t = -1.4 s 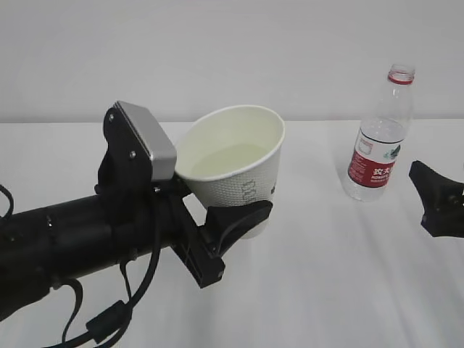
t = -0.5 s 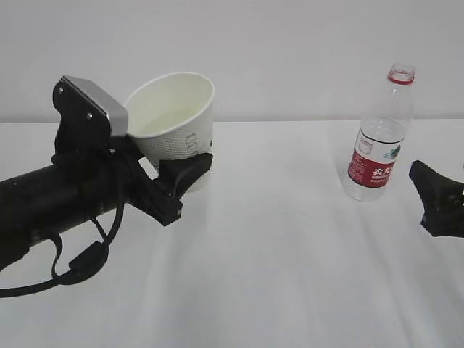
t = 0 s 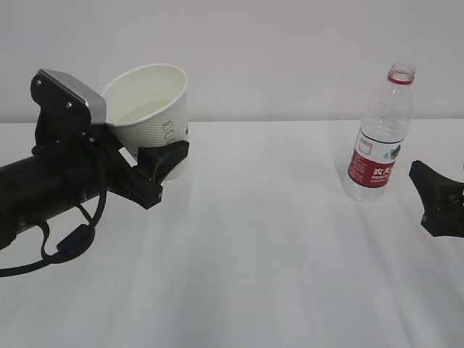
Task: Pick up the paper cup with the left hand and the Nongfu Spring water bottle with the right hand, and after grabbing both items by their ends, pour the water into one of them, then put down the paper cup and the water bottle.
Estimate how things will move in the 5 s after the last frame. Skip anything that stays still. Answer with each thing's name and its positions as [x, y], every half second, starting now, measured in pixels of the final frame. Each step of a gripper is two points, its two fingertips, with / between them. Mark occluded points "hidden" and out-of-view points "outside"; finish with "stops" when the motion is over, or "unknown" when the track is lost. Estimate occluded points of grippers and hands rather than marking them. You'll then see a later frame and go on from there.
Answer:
white paper cup: [148, 120] [119, 113] [90, 107] [61, 101] [34, 97] [31, 109] [35, 125] [42, 136] [48, 149] [46, 158] [46, 161]
robot's left gripper: [152, 126]/[182, 144] [123, 117]/[154, 132] [96, 116]/[128, 128] [60, 111]/[94, 118] [30, 109]/[65, 113] [18, 111]/[53, 113] [33, 136]/[66, 138] [41, 145]/[73, 148] [49, 163]/[80, 165] [48, 175]/[78, 176] [42, 173]/[73, 174]

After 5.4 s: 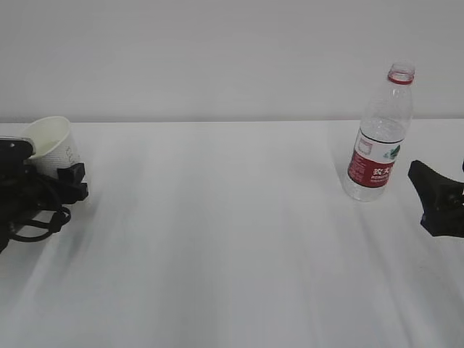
robot's left gripper: [49, 167]/[80, 167] [55, 168]/[84, 168] [55, 168]/[84, 168] [51, 177]/[92, 178] [44, 174]/[85, 175] [27, 181]/[71, 181] [12, 187]/[57, 187] outside/[41, 151] outside/[20, 122] outside outside
robot's right gripper: [414, 175]/[460, 166] [411, 177]/[457, 167] [409, 178]/[454, 167] [407, 178]/[452, 167] [406, 178]/[451, 168] [406, 178]/[451, 168] [423, 175]/outside [429, 166]/outside [452, 122]/outside outside outside

